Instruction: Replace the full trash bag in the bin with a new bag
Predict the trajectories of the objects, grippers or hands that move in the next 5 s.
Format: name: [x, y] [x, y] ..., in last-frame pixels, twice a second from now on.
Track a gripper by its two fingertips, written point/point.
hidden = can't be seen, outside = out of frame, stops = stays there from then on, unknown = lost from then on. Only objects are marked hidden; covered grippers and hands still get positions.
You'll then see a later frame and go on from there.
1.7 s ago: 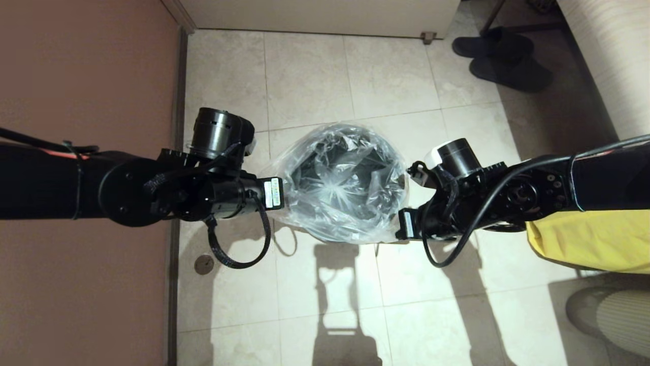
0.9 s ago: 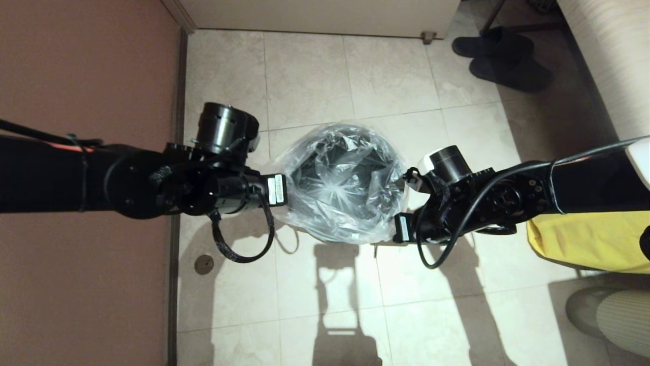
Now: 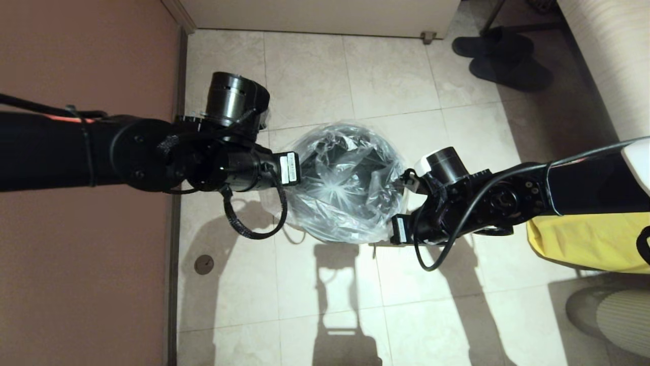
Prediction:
clear plastic trash bag: [340, 183] [340, 184] [334, 171] [335, 173] [335, 174] [335, 176] [336, 177] [335, 177] stops
round dark trash bin: [342, 185] [341, 183] [335, 173] stops
robot's left gripper: [286, 174]/[287, 174] [289, 202]/[290, 202] [284, 203]/[285, 203] [288, 213]/[288, 213] [293, 224]/[294, 224] [293, 234]/[294, 234] [290, 239]/[291, 239] [285, 236]/[286, 236] [282, 240]/[283, 240] [266, 229]/[267, 229] [267, 227]/[268, 227]
robot's right gripper: [393, 240]/[393, 240] [393, 240]/[394, 240] [393, 240]/[393, 240] [393, 227]/[393, 227] [394, 181]/[394, 181] [385, 189]/[386, 190] [388, 206]/[389, 206] [381, 209]/[381, 209] [377, 211]/[378, 211] [379, 211]/[380, 211] [382, 209]/[383, 209]

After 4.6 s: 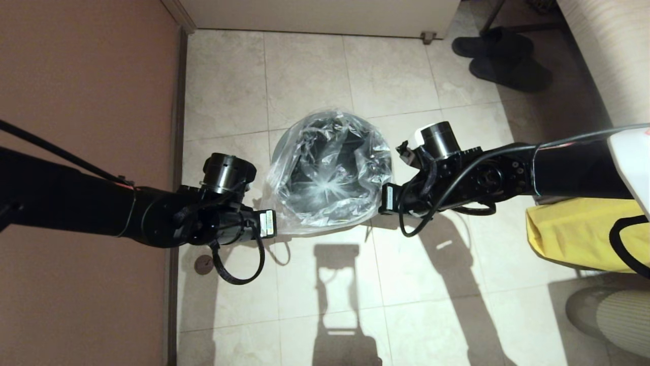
robot's left gripper: [264, 228]/[264, 228] [269, 225]/[270, 225] [256, 203]/[257, 203] [268, 161]/[269, 161] [300, 163]/[301, 163] [295, 153]/[296, 153] [284, 145]/[285, 145] [273, 145]/[274, 145] [274, 140]/[275, 140] [271, 146]/[272, 146] [272, 153]/[273, 153]
robot's right gripper: [380, 210]/[381, 210] [384, 210]/[385, 210] [399, 214]/[400, 215] [399, 188]/[400, 188] [385, 170]/[386, 170] [379, 169]/[379, 169] [378, 172]/[379, 172] [378, 171]/[379, 171] [381, 169]/[381, 169] stops

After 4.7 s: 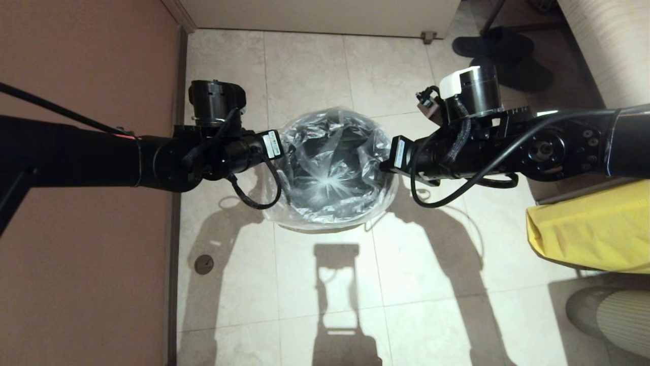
robot's left gripper: [270, 146]/[271, 146] [271, 154]/[272, 154] [263, 153]/[264, 153] [290, 144]/[291, 144] [304, 138]/[305, 137] [309, 124]/[310, 124] [309, 120]/[310, 120] [330, 135]/[331, 135] [340, 156]/[341, 156] [340, 171]/[340, 171] [340, 177]/[341, 177]
robot's right gripper: [380, 165]/[381, 166] [381, 162]/[382, 163] [387, 165]/[388, 165] [397, 177]/[398, 177] [411, 176]/[412, 177] [408, 175]/[409, 175] [410, 173]/[411, 174] [415, 172]/[416, 172] [427, 182]/[428, 182] [437, 186]/[438, 186] [439, 192]/[440, 192]

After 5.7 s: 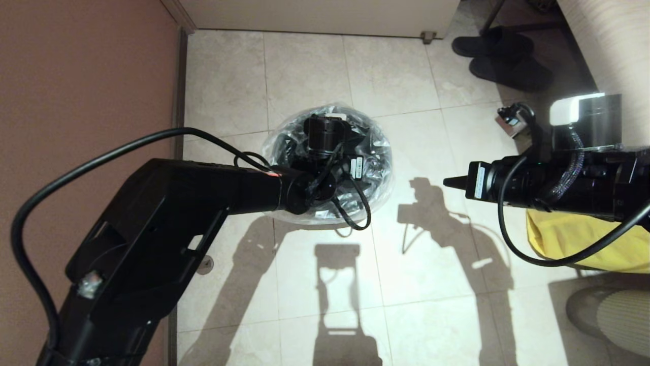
robot's left gripper: [345, 158]/[346, 158] [324, 141]/[325, 141] [295, 109]/[296, 109] [292, 105]/[293, 105] [284, 114]/[285, 114] [296, 124]/[297, 124] [268, 138]/[269, 138] [212, 173]/[213, 173] [140, 192]/[141, 192] [4, 213]/[5, 213] outside
robot's right gripper: [445, 180]/[446, 180] [434, 150]/[435, 150] [423, 147]/[423, 147] [424, 153]/[425, 153] [458, 165]/[459, 165] [486, 168]/[487, 168] [549, 183]/[550, 183] [645, 219]/[646, 219] outside outside outside

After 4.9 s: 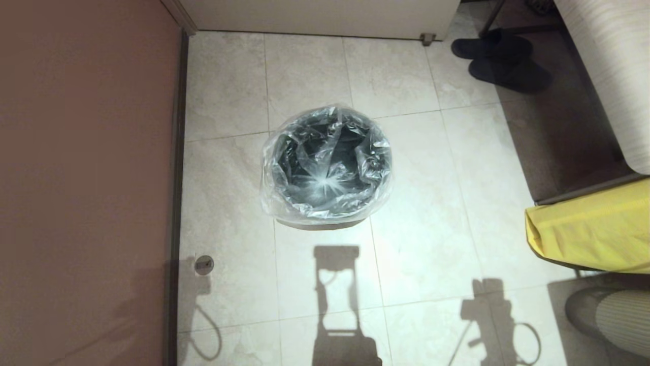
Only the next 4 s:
robot's left gripper: outside outside [27, 360]/[29, 361] outside outside outside stops

